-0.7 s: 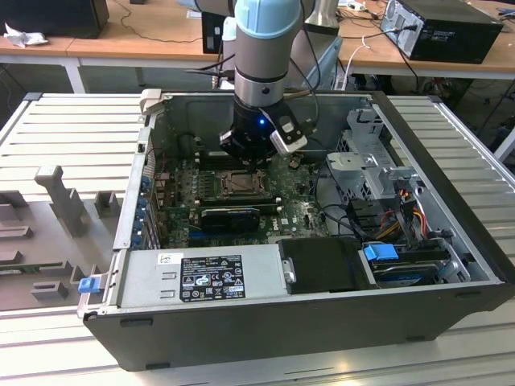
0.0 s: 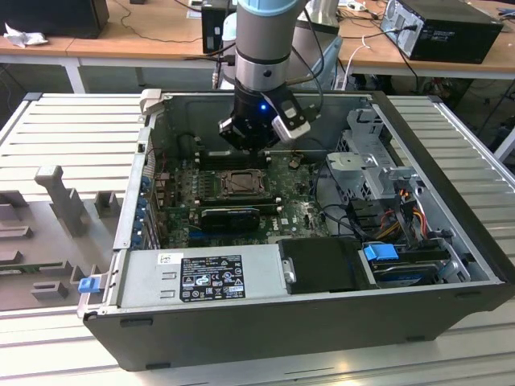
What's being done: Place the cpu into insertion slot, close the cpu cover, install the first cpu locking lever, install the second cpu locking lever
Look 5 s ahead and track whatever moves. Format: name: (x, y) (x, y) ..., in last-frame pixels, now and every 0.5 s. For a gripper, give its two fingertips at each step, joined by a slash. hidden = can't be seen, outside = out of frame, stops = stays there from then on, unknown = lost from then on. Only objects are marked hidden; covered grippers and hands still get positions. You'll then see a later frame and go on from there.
gripper: (252, 164)/(252, 164) (253, 166)/(252, 166) (253, 171)/(253, 171) (253, 174)/(253, 174) (253, 176)/(253, 176) (253, 177)/(253, 177) (254, 182)/(254, 182) (253, 187)/(252, 187) (240, 189)/(240, 189) (233, 193)/(233, 193) (229, 196)/(229, 196)

